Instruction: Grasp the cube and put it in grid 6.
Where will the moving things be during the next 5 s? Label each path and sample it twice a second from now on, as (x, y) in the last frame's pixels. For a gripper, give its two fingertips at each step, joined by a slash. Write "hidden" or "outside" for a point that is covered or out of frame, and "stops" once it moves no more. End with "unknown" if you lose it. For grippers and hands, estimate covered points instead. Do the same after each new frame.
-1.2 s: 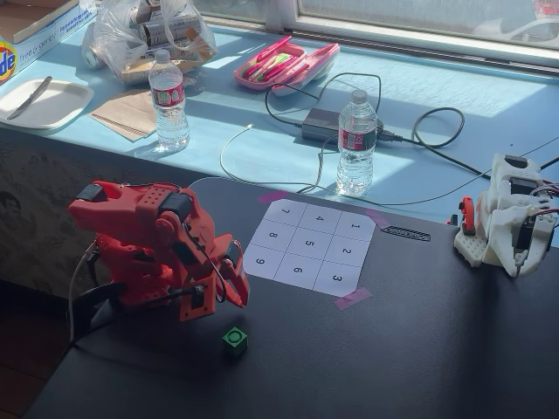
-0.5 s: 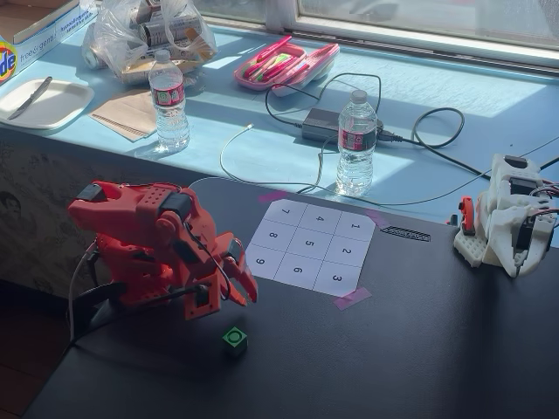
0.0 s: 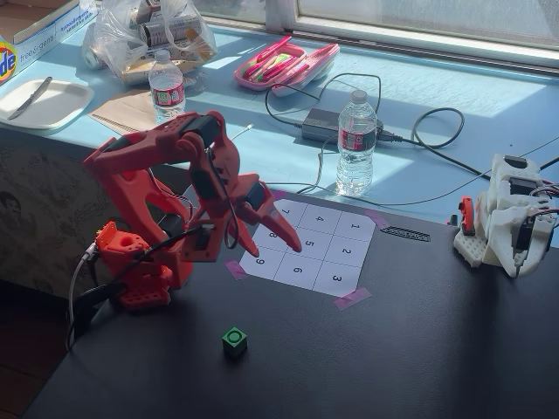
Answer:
green cube: (235, 341) (235, 341) (235, 341) (232, 340) (227, 339) hidden (299, 260) (296, 268) stops
gripper: (263, 257)/(296, 259) (221, 295)/(258, 321) (218, 323)/(252, 351) (224, 337)/(246, 356) (227, 339)/(235, 346) (313, 251)/(324, 250) (291, 261)/(300, 259) (286, 266)/(328, 260) (335, 234)/(368, 206) (261, 299)/(282, 287) (231, 308)/(232, 308)

